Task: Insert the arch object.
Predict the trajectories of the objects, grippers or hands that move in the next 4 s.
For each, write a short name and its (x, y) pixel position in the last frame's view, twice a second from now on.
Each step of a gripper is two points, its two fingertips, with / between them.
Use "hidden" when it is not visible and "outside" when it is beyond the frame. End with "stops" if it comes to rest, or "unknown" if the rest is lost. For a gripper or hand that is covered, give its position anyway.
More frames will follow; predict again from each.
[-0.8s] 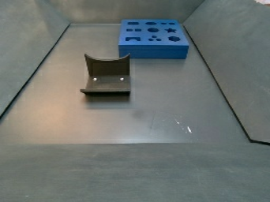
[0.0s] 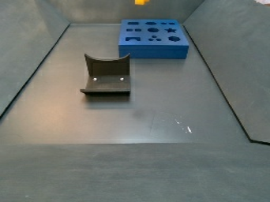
orange arch peg: (142, 1) (137, 3) (137, 15) (135, 20) (132, 22) (132, 23) (133, 22) (133, 25) (134, 35)
robot gripper: outside outside (139, 8)/(135, 7) (136, 14)/(135, 12) (132, 17)/(132, 14) (131, 18)/(131, 15) (132, 17)/(132, 15) (133, 20)/(133, 17) (134, 32)/(134, 29)

